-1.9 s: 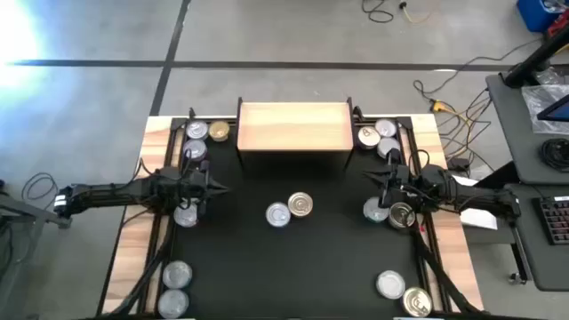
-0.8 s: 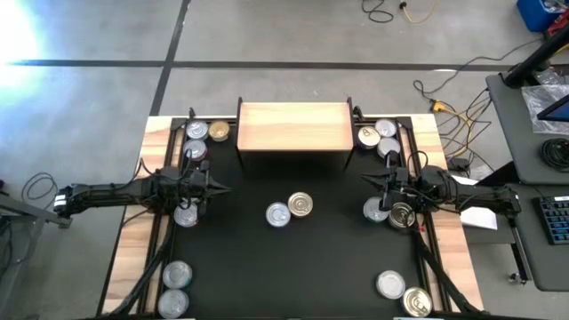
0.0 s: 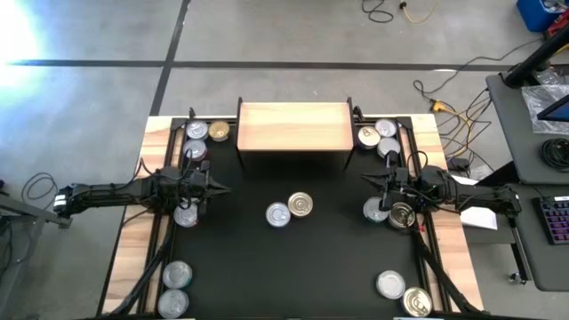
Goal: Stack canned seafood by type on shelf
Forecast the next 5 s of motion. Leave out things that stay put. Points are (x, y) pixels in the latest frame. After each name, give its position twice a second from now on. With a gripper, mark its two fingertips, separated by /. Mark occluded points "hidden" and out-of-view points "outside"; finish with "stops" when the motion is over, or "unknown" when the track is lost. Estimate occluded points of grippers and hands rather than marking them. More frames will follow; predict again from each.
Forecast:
gold-lidded seafood can: (300, 204) (300, 204) (300, 204) (300, 204) hidden hidden (320, 244) stops
left gripper: (231, 188)/(231, 190) (231, 188)/(231, 190) (231, 188)/(231, 190) (232, 188)/(232, 190) (231, 185)/(231, 187) (227, 171)/(227, 173) (232, 173)/(232, 175) (252, 188)/(252, 190) (276, 208)/(275, 211) (284, 219)/(282, 221) (291, 229)/(289, 231)
right gripper: (359, 175)/(359, 177) (365, 169)/(364, 172) (350, 182)/(350, 186) (310, 191)/(315, 206) (289, 197)/(295, 217) (292, 219)/(302, 239) (309, 229)/(319, 251) (319, 231)/(326, 255) (322, 231)/(327, 255) (330, 234)/(328, 255) (337, 238)/(330, 254)

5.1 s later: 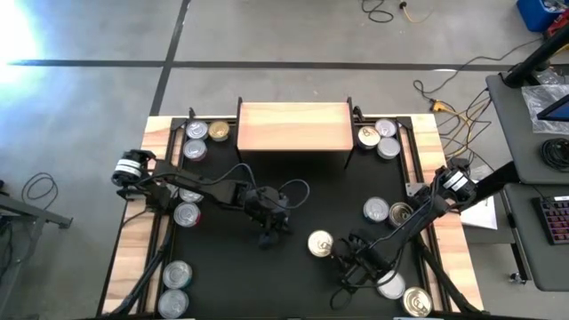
left gripper: (293, 231)/(291, 233) (293, 232)/(292, 234) (309, 234)/(307, 236) (313, 231)/(305, 243) (318, 227)/(306, 246) (319, 229)/(307, 247) (324, 235)/(311, 253) (325, 240)/(312, 255) (311, 235)/(304, 245) (324, 242)/(322, 244) (325, 244)/(323, 246)
right gripper: (339, 238)/(330, 254) (343, 242)/(334, 263) (340, 238)/(330, 263) (339, 234)/(328, 258) (341, 234)/(332, 256) (338, 235)/(327, 257) (329, 234)/(318, 256) (323, 235)/(311, 257) (323, 236)/(311, 259) (325, 238)/(314, 261) (330, 241)/(318, 264)

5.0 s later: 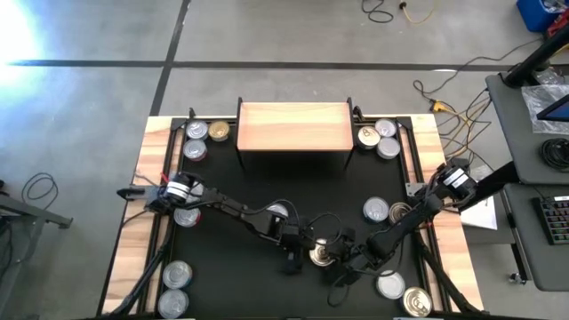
gold-lidded seafood can: (322, 252) (324, 252) (325, 252) (317, 251) (306, 206) (302, 152) (307, 136) (306, 135) (306, 134) stops
left gripper: (325, 244)/(323, 246) (325, 244)/(323, 246) (325, 244)/(324, 246) (318, 242)/(317, 244) (293, 189)/(291, 191) (273, 153)/(272, 155) (274, 145)/(273, 147) (289, 135)/(288, 137) (301, 127)/(299, 129) (301, 127)/(299, 130) (299, 122)/(297, 124)
right gripper: (330, 241)/(318, 264) (332, 241)/(320, 264) (333, 241)/(321, 264) (325, 239)/(314, 262) (311, 194)/(306, 219) (302, 140)/(300, 164) (305, 125)/(303, 148) (304, 124)/(303, 147) (304, 123)/(302, 146) (305, 122)/(302, 148) (308, 120)/(301, 149)

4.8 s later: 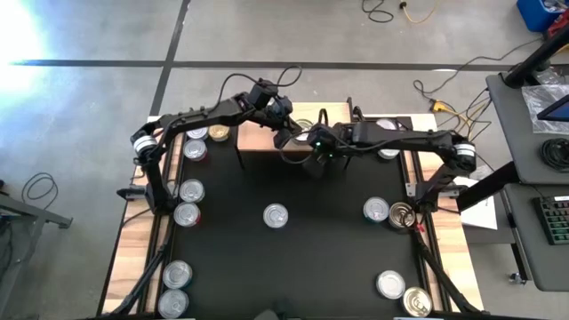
gold-lidded seafood can: (302, 132) (302, 132) hidden (312, 123) hidden hidden (340, 108) stops
left gripper: (302, 129)/(300, 131) (293, 111)/(292, 114) (268, 121)/(267, 123) (248, 135)/(247, 137) (241, 137)/(240, 139) (240, 134)/(240, 136) (238, 136)/(237, 138) (232, 142)/(231, 145) (225, 148)/(224, 151) (228, 168)/(228, 171) (233, 185)/(232, 188)
right gripper: (308, 122)/(302, 150) (308, 117)/(299, 148) (307, 115)/(301, 142) (309, 113)/(306, 136) (324, 104)/(319, 126) (338, 98)/(332, 120) (340, 102)/(335, 125) (333, 114)/(328, 139) (325, 126)/(322, 154) (327, 134)/(325, 160) (341, 140)/(339, 163)

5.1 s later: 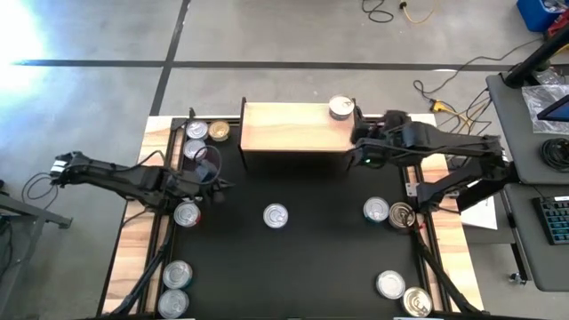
gold-lidded seafood can: hidden (368, 137) (368, 137) (368, 137) (370, 145) (376, 165) (377, 177) (372, 176) (354, 191) (336, 225) (320, 251)
left gripper: (234, 184)/(233, 187) (222, 182)/(221, 185) (213, 172)/(212, 175) (214, 154)/(214, 157) (208, 154)/(207, 156) (191, 180)/(190, 182) (182, 199)/(180, 202) (184, 208)/(182, 210) (183, 207)/(181, 210) (195, 213)/(193, 216) (232, 230)/(230, 233)
right gripper: (350, 140)/(348, 163) (368, 130)/(365, 154) (364, 125)/(362, 149) (365, 125)/(363, 149) (368, 133)/(365, 156) (373, 153)/(370, 175) (374, 165)/(371, 186) (367, 165)/(368, 186) (347, 181)/(352, 202) (330, 218)/(336, 240) (334, 257)/(335, 280)

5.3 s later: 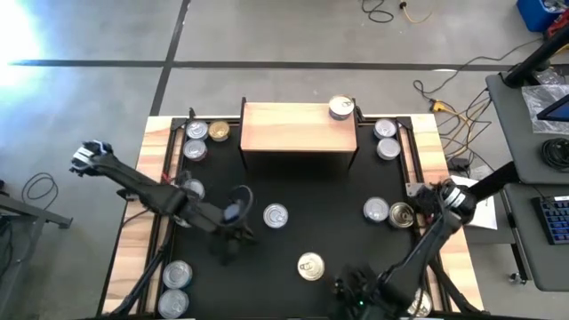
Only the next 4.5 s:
gold-lidded seafood can: (310, 266) (305, 256) (293, 233) (293, 233) (293, 233) (293, 233) (293, 237) (294, 248) (300, 255) (300, 255)
left gripper: (254, 240)/(252, 243) (268, 255)/(266, 257) (260, 276)/(258, 278) (256, 264)/(254, 267) (253, 260)/(252, 263) (244, 266)/(242, 269) (234, 271)/(232, 274) (224, 275)/(222, 277) (238, 271)/(236, 274) (236, 268)/(235, 271)
right gripper: (336, 280)/(334, 304) (320, 265)/(314, 287) (306, 235)/(296, 255) (301, 230)/(294, 252) (293, 221)/(286, 243) (299, 223)/(282, 240) (300, 228)/(283, 244) (300, 238)/(285, 257) (317, 253)/(301, 271) (317, 259)/(305, 273)

